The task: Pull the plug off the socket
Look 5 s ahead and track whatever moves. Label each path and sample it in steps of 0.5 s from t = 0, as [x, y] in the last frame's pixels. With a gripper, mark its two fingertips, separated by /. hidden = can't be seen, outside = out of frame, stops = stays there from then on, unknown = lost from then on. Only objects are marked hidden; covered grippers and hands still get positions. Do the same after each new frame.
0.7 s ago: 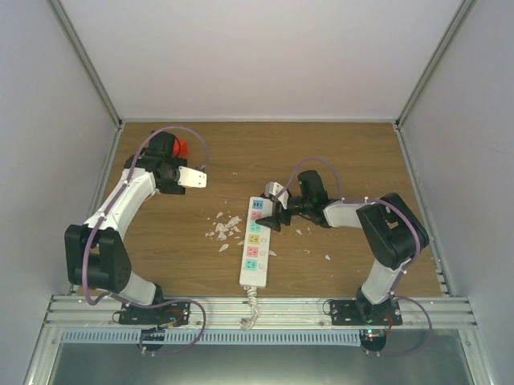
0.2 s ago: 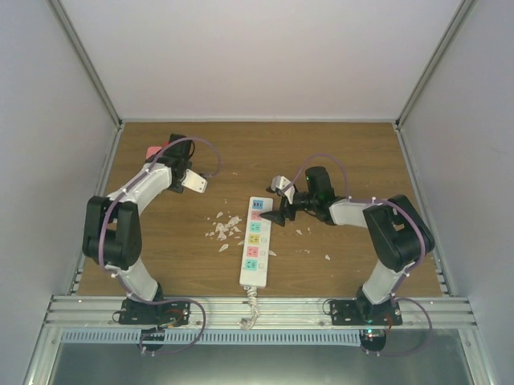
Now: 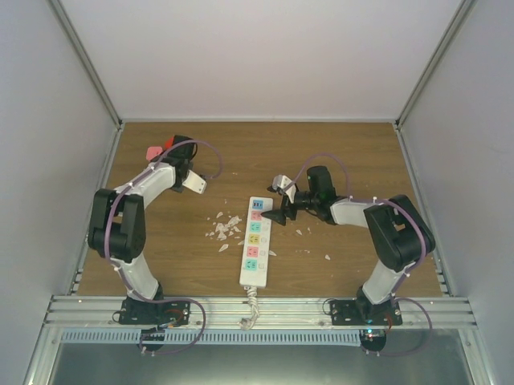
white power strip with coloured sockets: [256, 242] [256, 242] [256, 242] [256, 242] [256, 242] [256, 242] [257, 242] [268, 231] [291, 212] [319, 200] [347, 189]
robot's left gripper: [180, 168]/[173, 184] [182, 169]/[174, 183] [185, 161]/[175, 180] [194, 158]/[189, 181] [212, 164]/[212, 190] [205, 163]/[215, 185] [207, 164]/[218, 185] [208, 164]/[219, 185] [210, 166]/[220, 187] stops
robot's right gripper: [262, 214]/[268, 190] [265, 212]/[272, 188] [267, 210]/[274, 187] [269, 206]/[276, 181] [267, 228]/[267, 198] [251, 284]/[236, 254] [241, 291]/[227, 264] [255, 282]/[244, 258] [284, 254]/[276, 229] [309, 236]/[303, 209] [338, 224]/[336, 197]

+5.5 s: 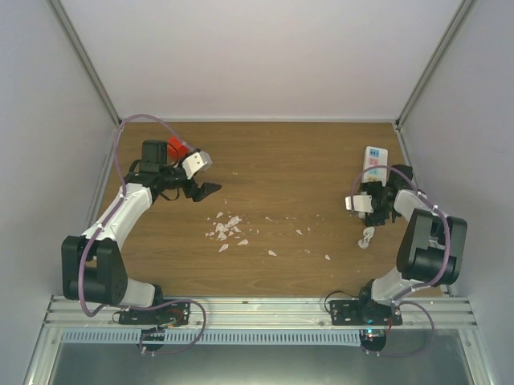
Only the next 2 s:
robot's left gripper: [210, 165]/[220, 187] [205, 154]/[216, 177] [172, 114]/[191, 137] [142, 121]/[164, 129] [145, 152]/[168, 156]
robot's right gripper: [364, 219]/[360, 192] [366, 204]/[365, 175] [343, 161]/[357, 129] [339, 146]/[361, 128] [360, 159]/[383, 153]

